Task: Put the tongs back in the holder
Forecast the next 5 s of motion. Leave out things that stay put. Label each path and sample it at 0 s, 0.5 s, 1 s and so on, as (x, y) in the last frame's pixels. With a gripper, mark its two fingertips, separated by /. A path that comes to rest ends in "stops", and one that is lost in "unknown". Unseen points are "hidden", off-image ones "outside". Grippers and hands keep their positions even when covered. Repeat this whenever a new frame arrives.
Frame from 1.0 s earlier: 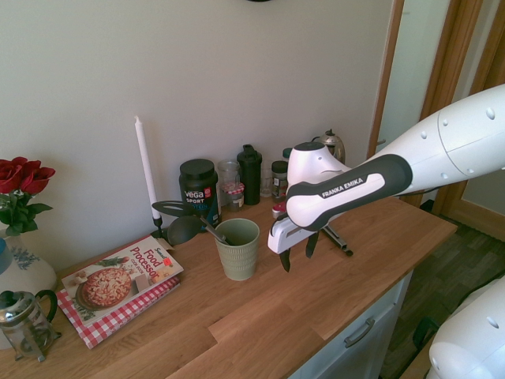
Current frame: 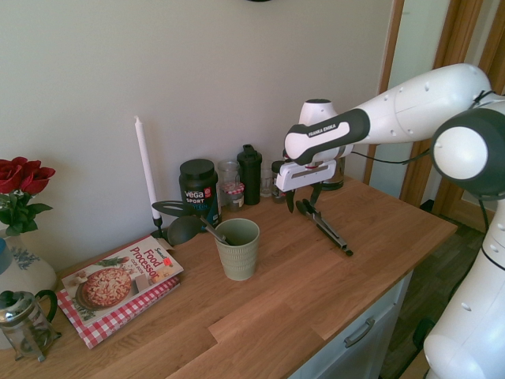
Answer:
metal tongs with black tips: (322, 226) (322, 226) (322, 226) (322, 226) (320, 227) (321, 221) (317, 202) (293, 184) (245, 186) (229, 202) (229, 219)
robot gripper: (291, 212)/(312, 205) (294, 218)/(314, 211) (297, 223)/(316, 216) (301, 223)/(313, 219) (305, 222)/(311, 219) (308, 211)/(313, 209) (306, 185)/(311, 183) (285, 165)/(290, 163) (236, 166)/(241, 163) (217, 180)/(223, 177) (218, 198)/(224, 195)

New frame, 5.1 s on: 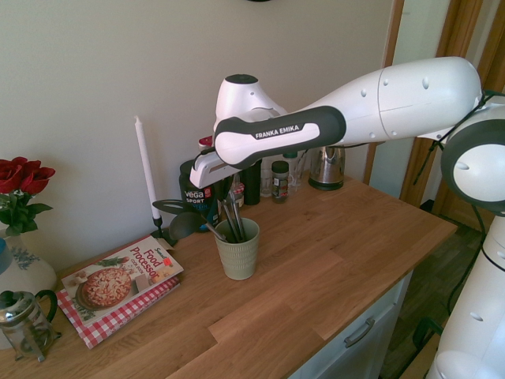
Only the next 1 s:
metal tongs with black tips: (230, 222) (231, 222) (222, 216)
robot gripper: (220, 203)/(226, 199) (220, 206)/(228, 199) (220, 193)/(234, 182)

